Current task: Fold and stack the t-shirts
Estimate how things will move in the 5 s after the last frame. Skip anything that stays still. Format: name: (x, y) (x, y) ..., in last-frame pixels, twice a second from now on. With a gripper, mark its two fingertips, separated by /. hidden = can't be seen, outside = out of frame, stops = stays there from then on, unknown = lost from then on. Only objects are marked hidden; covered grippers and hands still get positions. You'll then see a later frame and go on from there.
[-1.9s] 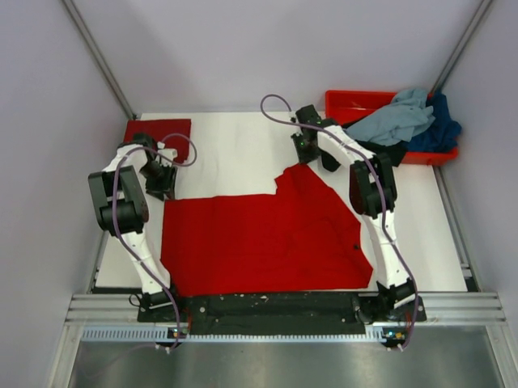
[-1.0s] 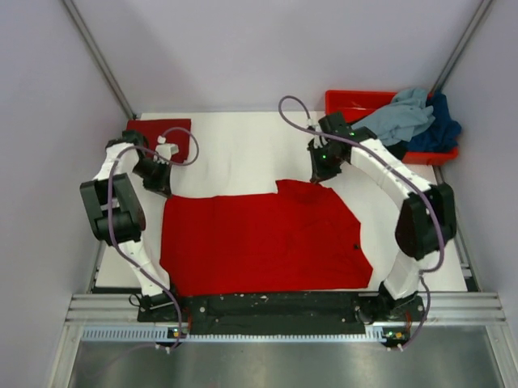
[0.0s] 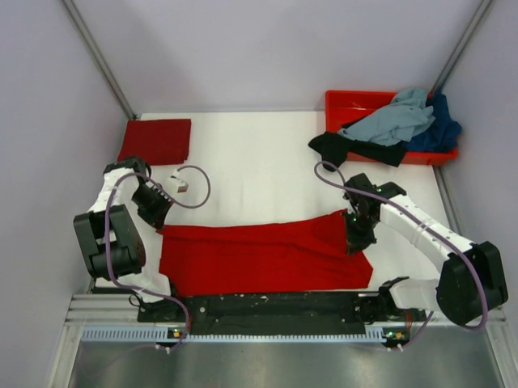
red t-shirt: (267, 257) (267, 256) (267, 256) (267, 256) (267, 256) (267, 256) (267, 256) (266, 254) (265, 252) (266, 253) (238, 230)
robot's left gripper: (162, 230)/(162, 230) (150, 229)/(158, 238) (154, 213)/(163, 222) (164, 214)/(172, 223) (243, 214)/(242, 228) (298, 255)/(292, 273) (301, 267)/(300, 269) (296, 270)/(296, 270) (288, 237)/(286, 245) (204, 231)/(206, 234) (176, 246)/(179, 249)
robot's right gripper: (348, 254)/(349, 254) (342, 252)/(354, 253) (307, 232)/(308, 232) (295, 273)/(296, 273) (326, 229)/(327, 229) (337, 222)/(345, 224) (340, 222)/(346, 224) (340, 216)/(346, 217) (349, 204)/(355, 205) (335, 213)/(336, 213) (288, 169)/(289, 169)

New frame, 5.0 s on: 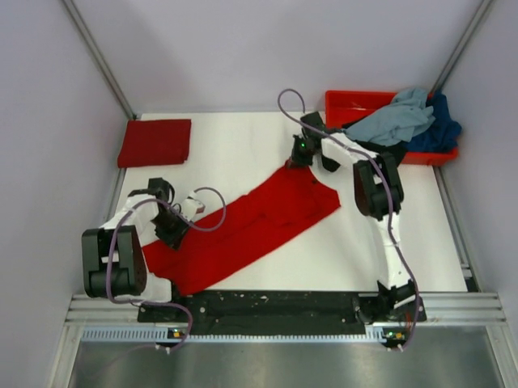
red t-shirt: (238, 230) (236, 221) (233, 218) (234, 215) (240, 214) (245, 213) (248, 213) (253, 213) (258, 212) (260, 210) (262, 207)
robot's left gripper: (175, 246)/(178, 249) (172, 235)/(176, 239) (173, 231)/(177, 234) (184, 243)/(186, 247) (198, 249)/(202, 257) (186, 230)/(195, 242) (187, 235)/(197, 247) (193, 241)/(201, 253) (226, 250)/(221, 268) (225, 287)/(213, 302) (220, 289)/(220, 289)
robot's right gripper: (287, 168)/(288, 168) (286, 156)/(289, 156) (305, 187)/(305, 187) (291, 150)/(291, 151) (291, 138)/(298, 140) (253, 251)/(252, 227) (239, 296)/(232, 283) (240, 293)/(240, 293) (278, 291)/(278, 291) (288, 295)/(280, 285) (278, 298)/(277, 296)

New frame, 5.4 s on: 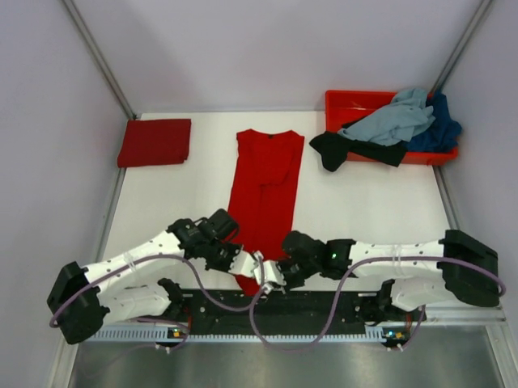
red t-shirt: (264, 205) (265, 193) (265, 186) (265, 185) (268, 183) (268, 181) (268, 181) (268, 182) (269, 203) (268, 213) (268, 219)
robot's left gripper: (230, 268)/(230, 268) (239, 212)/(239, 212) (239, 190)/(239, 190) (241, 190)/(241, 190) (237, 163)/(242, 168) (238, 191)/(240, 202) (240, 226)/(239, 237) (239, 230)/(239, 230) (228, 242)/(228, 242) (216, 248)/(216, 248) (230, 203)/(230, 203)
robot's right gripper: (274, 284)/(274, 284) (279, 220)/(280, 219) (278, 191)/(279, 191) (286, 192)/(287, 192) (297, 179)/(305, 178) (294, 223)/(298, 208) (297, 237)/(295, 224) (296, 226)/(296, 225) (297, 242)/(297, 241) (296, 252)/(296, 251) (304, 205)/(304, 205)

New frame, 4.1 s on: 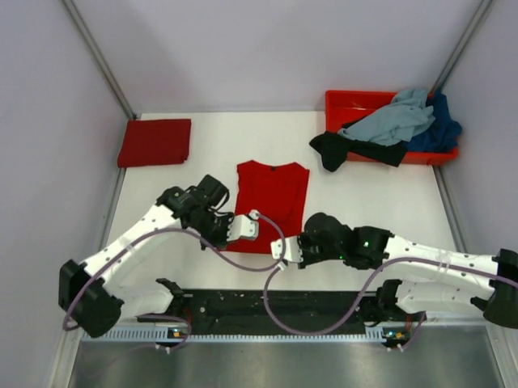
red t-shirt: (269, 209) (268, 214) (267, 220) (268, 222) (271, 219) (273, 217) (274, 215) (276, 213) (272, 210) (266, 204) (229, 176)
robot's left gripper: (224, 248)/(224, 248) (217, 242)/(217, 242) (231, 199)/(231, 199) (230, 196)/(230, 196) (223, 169)/(227, 172) (233, 190)/(233, 190) (243, 198)/(243, 198) (229, 187)/(242, 188) (240, 198)/(251, 197) (245, 192)/(245, 192) (209, 161)/(209, 161)
robot's right gripper: (296, 247)/(296, 246) (298, 244)/(298, 243) (303, 203)/(303, 202) (296, 194)/(297, 193) (307, 178)/(313, 173) (311, 186)/(312, 186) (302, 194)/(302, 194) (302, 188)/(312, 188) (309, 195)/(321, 195) (311, 192)/(337, 190) (319, 194)/(346, 191)

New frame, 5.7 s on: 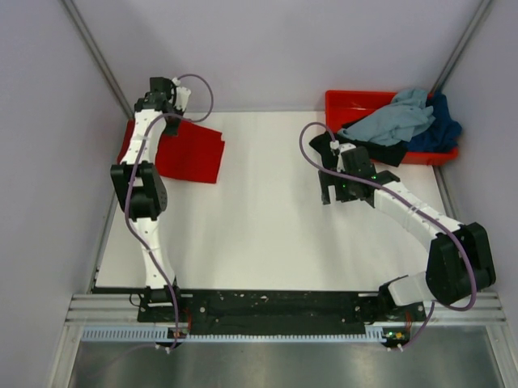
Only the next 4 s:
red t-shirt: (188, 151) (173, 139) (159, 128) (156, 129) (155, 135) stops
robot's left gripper: (170, 134)/(170, 134) (153, 111)/(153, 111) (145, 98)/(145, 98) (133, 105)/(138, 108) (124, 106)/(146, 118) (191, 149)/(207, 162) (204, 207)/(222, 225) (203, 196)/(223, 211) (203, 196)/(223, 211)
robot's right gripper: (324, 198)/(351, 193) (326, 198)/(353, 193) (328, 199)/(355, 193) (330, 201)/(357, 195) (331, 200)/(359, 193) (332, 200)/(360, 194) (339, 208)/(367, 205) (347, 205)/(377, 205) (348, 202)/(378, 202)

